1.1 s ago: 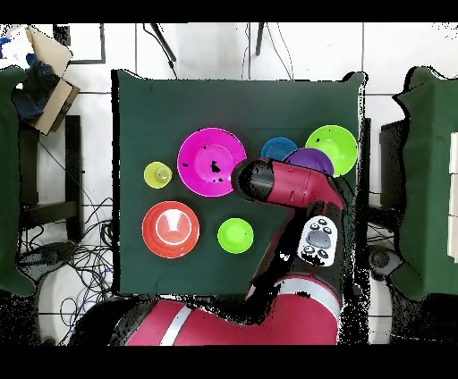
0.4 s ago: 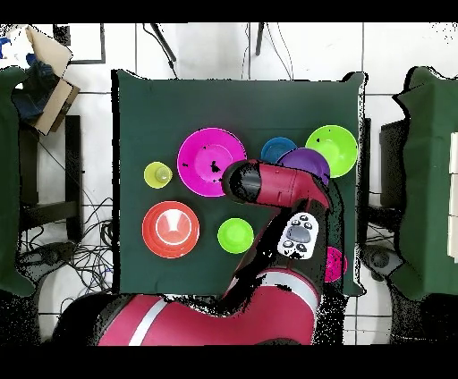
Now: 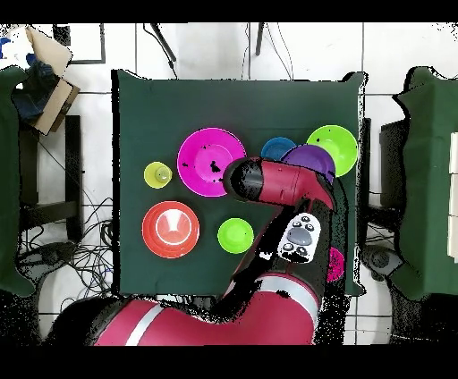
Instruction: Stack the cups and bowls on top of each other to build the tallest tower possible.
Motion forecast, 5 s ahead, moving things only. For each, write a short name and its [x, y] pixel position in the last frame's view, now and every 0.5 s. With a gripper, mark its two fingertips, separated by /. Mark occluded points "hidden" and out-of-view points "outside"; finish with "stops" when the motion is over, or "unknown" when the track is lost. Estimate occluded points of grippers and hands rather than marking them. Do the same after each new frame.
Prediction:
purple bowl: [307, 172] [314, 163] [313, 147] [302, 135] [287, 140] [281, 147] [281, 154] [286, 158] stops
gripper: [281, 166]/[281, 166] [285, 156]/[285, 156] [285, 130]/[285, 130] [273, 124]/[273, 124] [265, 132]/[265, 132] [259, 140]/[259, 140] [258, 147]/[258, 147] [265, 152]/[265, 152] [267, 152]/[267, 152] [266, 152]/[266, 152] [266, 148]/[266, 148]

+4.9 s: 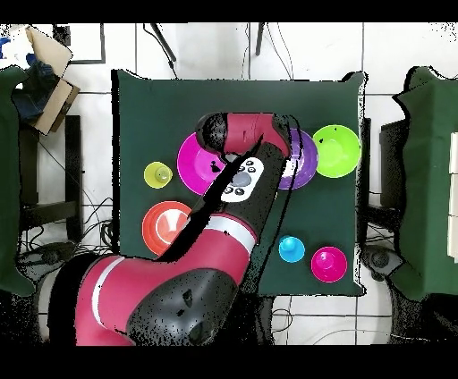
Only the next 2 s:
purple bowl: [287, 159] [285, 156] [283, 152] stops
gripper: [266, 149]/[266, 149] [265, 145]/[265, 145] [262, 138]/[262, 138] [261, 137]/[261, 137] [255, 135]/[267, 139]

